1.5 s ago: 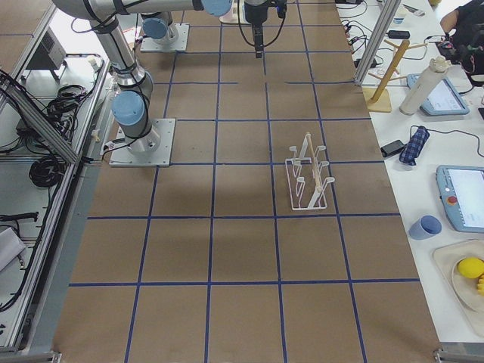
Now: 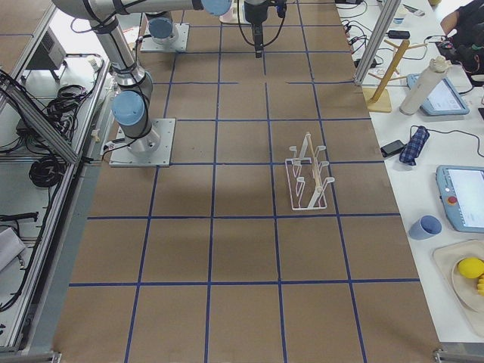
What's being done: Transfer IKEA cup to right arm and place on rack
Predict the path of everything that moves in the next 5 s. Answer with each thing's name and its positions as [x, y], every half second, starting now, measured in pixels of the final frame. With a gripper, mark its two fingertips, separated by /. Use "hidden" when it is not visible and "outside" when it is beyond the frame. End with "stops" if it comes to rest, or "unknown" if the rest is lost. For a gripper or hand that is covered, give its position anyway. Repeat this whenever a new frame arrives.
robot gripper: [259, 57]/[259, 51] [258, 57]/[258, 51] [258, 57]/[258, 51] [258, 57]/[258, 51] [258, 57]/[258, 51] [258, 58]/[258, 52] [258, 58]/[258, 52] [258, 59]/[258, 53] [257, 59]/[257, 53] [256, 58]/[256, 52] [244, 57]/[244, 51]

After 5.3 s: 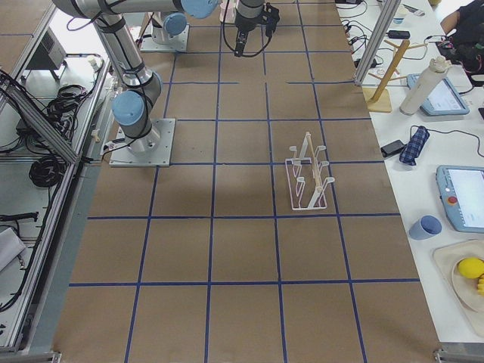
robot gripper: [237, 56]/[237, 50] [234, 38]/[237, 32] [231, 20]/[237, 15] outside outside outside outside outside outside outside outside

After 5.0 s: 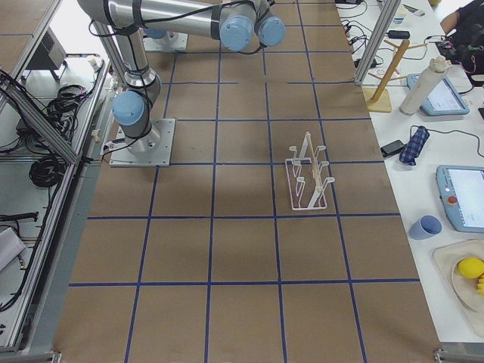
light blue cup: hidden hidden [254, 71] [267, 96] [279, 120] [288, 135] [292, 139] [295, 142] [293, 151] stops
robot gripper: outside outside [259, 76]/[259, 70] [271, 100]/[271, 93] [283, 122]/[283, 116] [291, 137]/[291, 131] [295, 141]/[294, 134] [299, 145]/[298, 137] [299, 144]/[298, 135] [287, 129]/[286, 121] [274, 107]/[274, 99]

